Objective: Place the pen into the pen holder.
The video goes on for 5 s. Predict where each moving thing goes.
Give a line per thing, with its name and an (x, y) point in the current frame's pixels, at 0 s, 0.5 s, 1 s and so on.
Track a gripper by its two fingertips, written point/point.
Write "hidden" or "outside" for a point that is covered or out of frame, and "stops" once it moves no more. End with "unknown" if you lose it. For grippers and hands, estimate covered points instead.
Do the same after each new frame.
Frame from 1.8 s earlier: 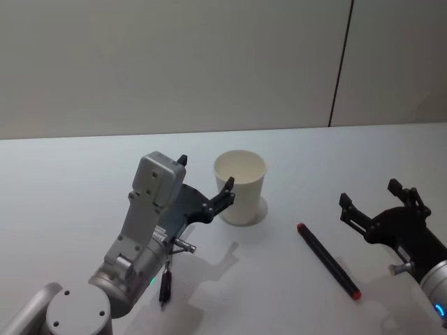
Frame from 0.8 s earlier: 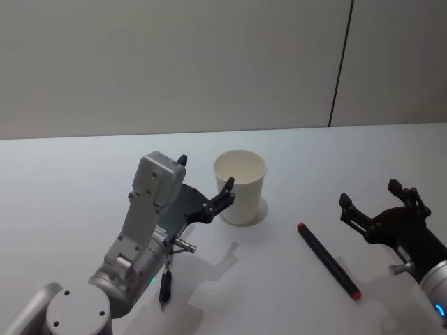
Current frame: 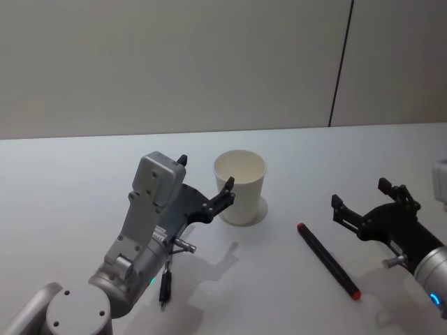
black marker with red ends: (329, 261) (329, 261) (329, 261) (329, 261) (329, 261) (331, 263) (331, 262) (335, 239) (333, 209) (328, 179) (329, 160)
robot's right gripper: (334, 201)/(379, 184) (324, 217)/(366, 201) (309, 236)/(350, 222) (301, 250)/(341, 237) (305, 256)/(333, 248) (321, 260)/(330, 257) (322, 259)/(331, 257) (327, 236)/(335, 233) (327, 205)/(336, 201) (322, 179)/(331, 174) (323, 163)/(332, 157)

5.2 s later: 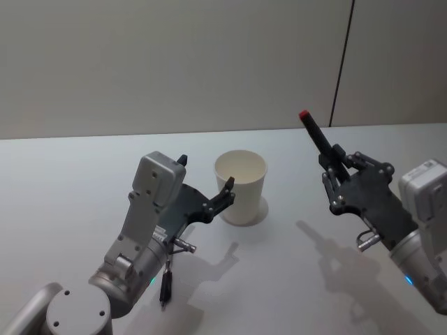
black marker with red ends: (330, 154) (323, 141) (317, 127) (312, 113) (303, 103) (294, 96) (282, 95) (263, 102) (250, 107) (240, 110) (239, 140)
robot's right gripper: (323, 158)/(332, 152) (316, 144)/(325, 138) (310, 129)/(318, 122) (305, 114)/(312, 107) (296, 103)/(303, 97) (288, 98)/(295, 91) (275, 98)/(282, 92) (258, 105)/(265, 99) (244, 110)/(252, 104) (233, 112)/(241, 106) (218, 117)/(230, 108)

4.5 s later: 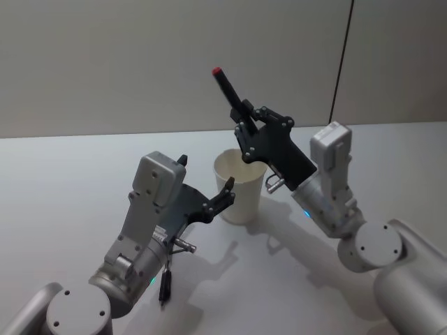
black marker with red ends: (240, 110) (239, 140) (238, 170) stops
robot's left gripper: (183, 161)/(228, 183) (183, 161)/(228, 183) (183, 161)/(228, 183) (183, 161)/(228, 183) (183, 161)/(228, 183) (183, 161)/(228, 183) (183, 161)/(228, 183) (183, 161)/(228, 183) (183, 161)/(228, 183) (183, 161)/(228, 184) (176, 171)/(220, 193)
robot's right gripper: (233, 112)/(241, 106) (218, 117)/(230, 108) (203, 124)/(231, 102) (199, 127)/(237, 98) (211, 125)/(252, 97) (237, 119)/(283, 91) (293, 124)/(344, 105) (351, 153)/(406, 142) (372, 174)/(429, 165) (378, 181)/(436, 173) (380, 183)/(438, 175)

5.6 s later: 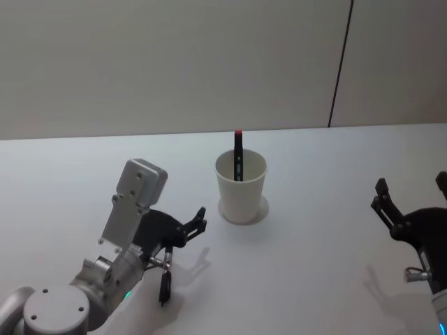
black ballpoint pen with silver tip: (167, 268) (167, 268) (167, 268) (167, 268) (167, 268) (167, 268) (167, 268) (167, 268) (167, 268) (165, 265) (164, 251)
robot's left gripper: (156, 196)/(199, 215) (139, 218)/(183, 232) (137, 240)/(181, 250) (140, 254)/(185, 265) (147, 259)/(184, 269) (148, 258)/(181, 267) (148, 257)/(176, 265) (153, 259)/(174, 265) (161, 262)/(170, 265) (161, 262)/(168, 264) (157, 247)/(165, 249)

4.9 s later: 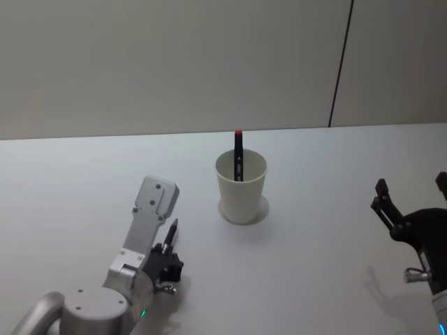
black ballpoint pen with silver tip: (163, 257) (167, 226) (172, 195) (184, 168) (213, 154) (243, 162) (269, 181) (281, 191) (284, 194) (287, 197) (287, 198)
robot's left gripper: (158, 252)/(166, 254) (154, 224)/(162, 226) (160, 192)/(168, 195) (179, 165)/(186, 168) (207, 154)/(214, 159) (241, 161)/(247, 168) (270, 180)/(274, 189) (277, 189)/(281, 199) (280, 192)/(283, 202) stops
robot's right gripper: (380, 184)/(439, 176) (380, 184)/(439, 176) (380, 184)/(439, 176) (380, 184)/(439, 176) (380, 184)/(439, 176) (380, 184)/(439, 176) (380, 184)/(439, 176) (371, 185)/(428, 176) (365, 186)/(421, 175) (357, 192)/(412, 178) (344, 201)/(395, 182)

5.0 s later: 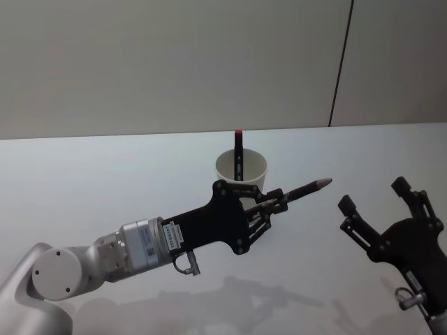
robot's left gripper: (280, 193)/(284, 203) (280, 193)/(284, 203) (280, 193)/(284, 203) (280, 193)/(284, 203) (280, 193)/(284, 203) (280, 193)/(284, 203) (280, 193)/(284, 203) (280, 193)/(284, 203) (280, 193)/(284, 203) (280, 193)/(284, 203) (279, 180)/(291, 214)
robot's right gripper: (344, 201)/(395, 182) (328, 200)/(376, 180) (311, 202)/(356, 179) (301, 208)/(343, 182) (297, 205)/(337, 181) (292, 198)/(326, 178) (297, 188)/(313, 179) (303, 180)/(308, 177) (302, 175)/(307, 172) stops

